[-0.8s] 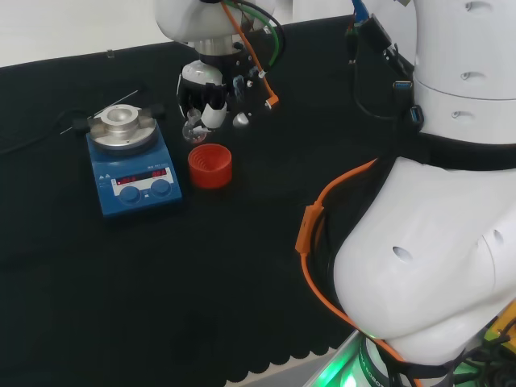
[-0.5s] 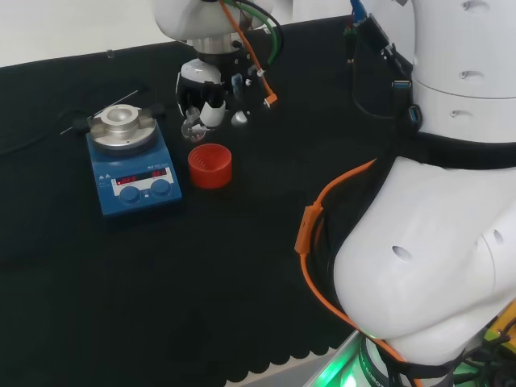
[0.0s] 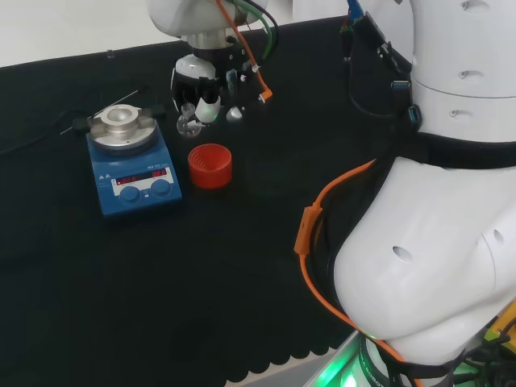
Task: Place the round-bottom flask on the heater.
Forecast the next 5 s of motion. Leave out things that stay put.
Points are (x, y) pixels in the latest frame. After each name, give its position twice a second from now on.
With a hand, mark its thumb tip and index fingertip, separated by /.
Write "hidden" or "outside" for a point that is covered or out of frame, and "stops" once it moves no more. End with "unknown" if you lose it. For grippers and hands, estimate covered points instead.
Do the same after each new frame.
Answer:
clear glass round-bottom flask: (189, 122) (181, 108) (172, 94) (160, 81) (148, 79) (136, 79) (124, 82) (112, 85) (109, 88) (111, 92) (112, 93)
black and white robot hand: (204, 119)/(181, 112) (197, 105)/(174, 98) (189, 90)/(165, 84) (176, 78)/(154, 72) (163, 76)/(140, 70) (151, 75)/(128, 68) (139, 77)/(115, 71) (127, 79)/(103, 75) (123, 82)/(99, 78) (126, 86)/(101, 82) (126, 87)/(102, 83)

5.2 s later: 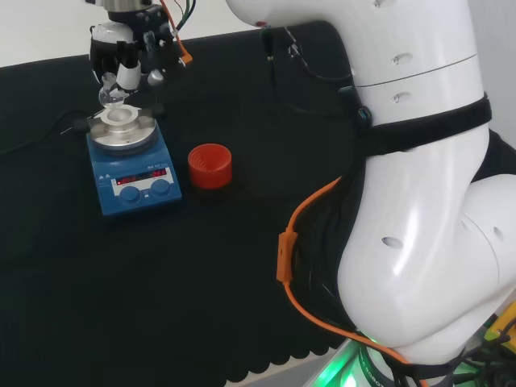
clear glass round-bottom flask: (111, 93) (111, 94) (114, 96) (115, 98) (116, 101) (117, 103) (119, 107) stops
black and white robot hand: (126, 86)/(102, 83) (127, 87)/(102, 84) (128, 90)/(104, 86) (129, 91)/(105, 88) (130, 93)/(106, 90) (131, 95)/(108, 92) (135, 99)/(113, 95) (136, 101)/(114, 98) (134, 102)/(111, 99) (132, 102)/(109, 97) (129, 99)/(111, 91)

